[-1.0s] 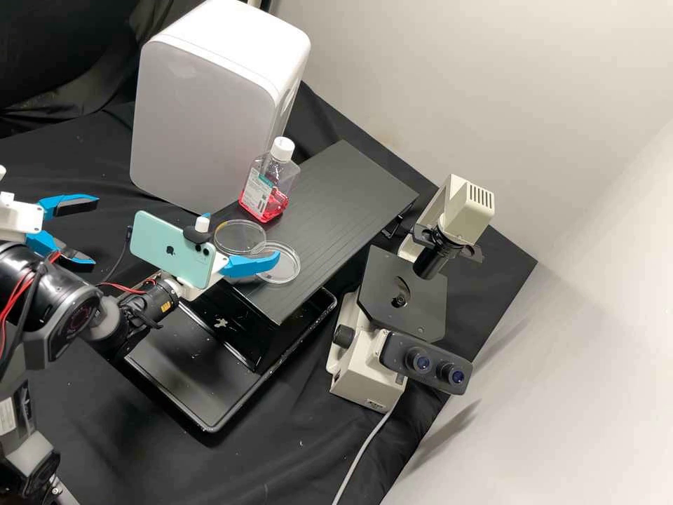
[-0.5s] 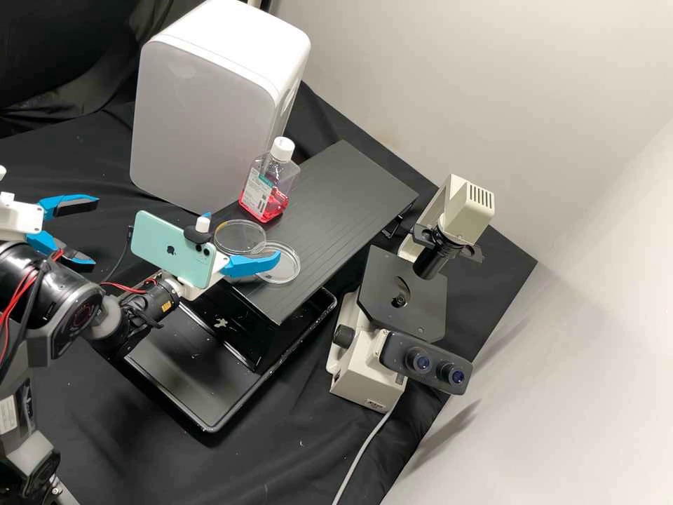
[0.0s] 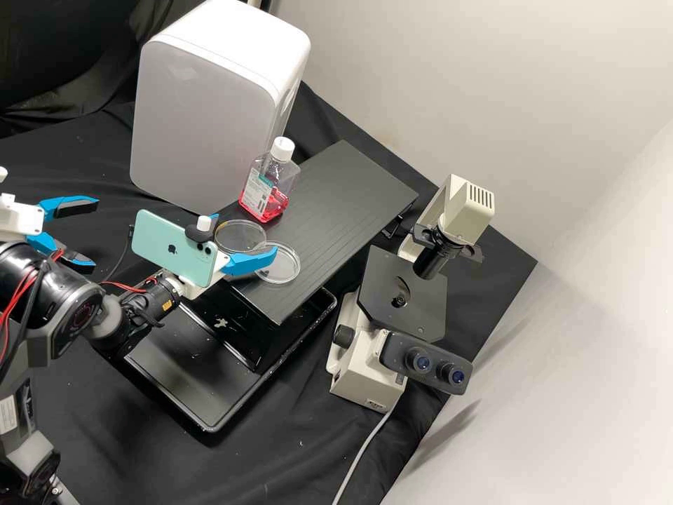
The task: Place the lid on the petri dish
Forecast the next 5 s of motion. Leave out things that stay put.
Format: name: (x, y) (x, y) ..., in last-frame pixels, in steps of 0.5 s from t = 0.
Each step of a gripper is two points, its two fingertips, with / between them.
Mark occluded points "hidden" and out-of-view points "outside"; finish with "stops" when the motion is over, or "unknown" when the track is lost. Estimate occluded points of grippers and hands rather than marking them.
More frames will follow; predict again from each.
clear petri dish lid: (241, 238) (248, 241) (257, 248) (267, 254) (273, 258) (277, 260) (277, 261) (278, 261) (279, 261) stops
robot's right gripper: (272, 249)/(222, 220) (273, 251)/(224, 222) (286, 263)/(238, 229) (297, 285)/(252, 243) (295, 291)/(252, 247) (301, 291)/(258, 246) (309, 299)/(255, 241) (309, 301)/(254, 246) (305, 293)/(262, 250) stops

